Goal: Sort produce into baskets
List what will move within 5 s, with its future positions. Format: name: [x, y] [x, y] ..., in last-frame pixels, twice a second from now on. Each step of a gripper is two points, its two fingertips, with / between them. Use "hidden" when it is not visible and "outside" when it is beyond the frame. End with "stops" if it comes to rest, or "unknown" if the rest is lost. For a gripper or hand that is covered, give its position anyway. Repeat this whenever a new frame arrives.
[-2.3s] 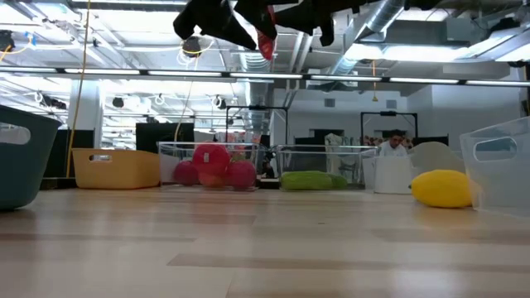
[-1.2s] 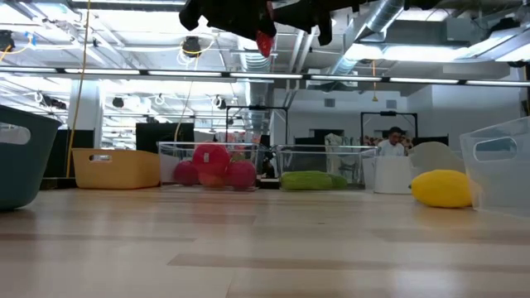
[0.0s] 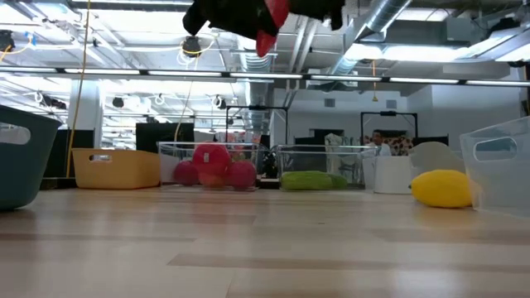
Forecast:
red chili pepper: [270, 21] [217, 2] hidden hidden hidden hidden hidden hidden hidden hidden hidden
robot's left gripper: [269, 38]/[277, 33] [187, 9]/outside outside outside outside outside outside [81, 55]/[61, 23] [141, 66]/[132, 42] [143, 67]/[135, 43] [145, 68]/[137, 45]
robot's right gripper: outside/[278, 9] outside/[311, 5] [312, 1]/[314, 20] outside/[316, 15] outside/[316, 14] [324, 10]/[323, 28] [326, 14]/[325, 31] [332, 34]/[332, 48] [343, 49]/[341, 61] [348, 46]/[343, 60] [353, 44]/[344, 64]

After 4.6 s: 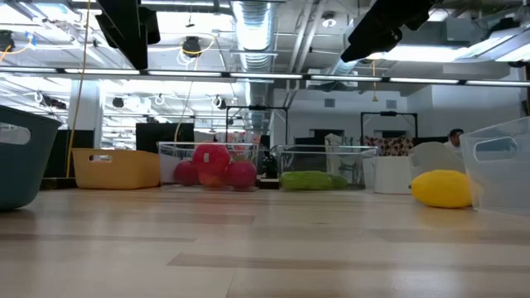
yellow lemon: [445, 189] [445, 189] [445, 189] [445, 189] [448, 189] [447, 187] [403, 161] [295, 113] [190, 69] [86, 25] [50, 33]
robot's left gripper: [143, 67]/[135, 43] [146, 68]/[139, 45] [148, 67]/[141, 45] [156, 68]/[151, 47] [157, 68]/[152, 47] [157, 68]/[152, 47] [157, 66]/[148, 49] [151, 21]/[145, 9] [146, 14]/[140, 5] [123, 28]/[117, 19] [118, 40]/[112, 31]
robot's right gripper: [348, 45]/[342, 61] [355, 41]/[345, 62] [373, 80]/[363, 95] [413, 165]/[398, 165] [444, 201]/[424, 195] [452, 206]/[435, 200] [403, 180]/[395, 179] [287, 125]/[289, 137] [168, 1]/[175, 32] outside/[91, 15] outside/[18, 30]

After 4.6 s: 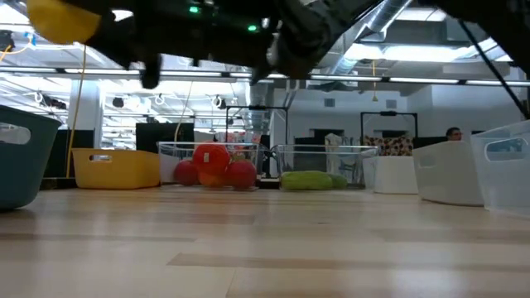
yellow lemon: [65, 16] [47, 37] [29, 59] [15, 76] [15, 75] [16, 76] [16, 79] [16, 86] [28, 96] [25, 91] hidden
robot's left gripper: [121, 30]/[116, 21] [116, 43]/[110, 34] [115, 45]/[109, 36] [121, 36]/[114, 26] [130, 64]/[123, 58] [139, 70]/[137, 68] [142, 82]/[142, 82] stops
robot's right gripper: outside/[70, 18] outside/[12, 39] outside/[26, 73] outside/[23, 73] outside/[23, 73] outside/[22, 72] outside/[22, 79] outside/[22, 90] [6, 59]/[36, 94] [11, 58]/[38, 94] outside/[24, 87]

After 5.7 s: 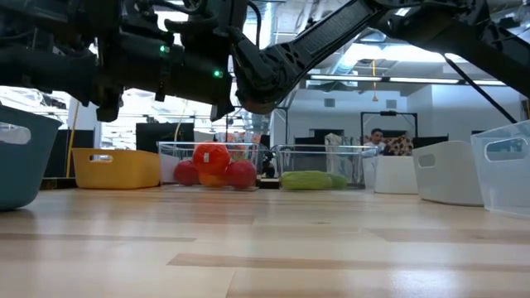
robot's right gripper: outside/[24, 48] [4, 6]/[23, 49] outside/[37, 1] outside outside outside [367, 26]/[367, 27] [400, 42]/[400, 43] [412, 54]/[412, 55] [411, 71]/[411, 72] [413, 84]/[412, 85]

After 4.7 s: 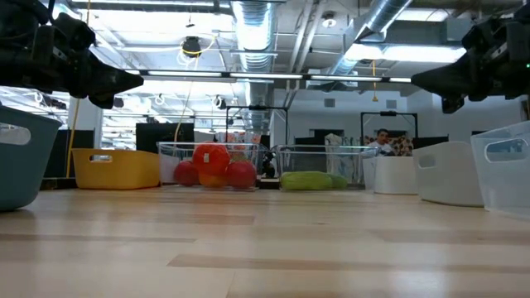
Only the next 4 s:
robot's right gripper: [411, 82]/[411, 83] [412, 89]/[411, 90] stops

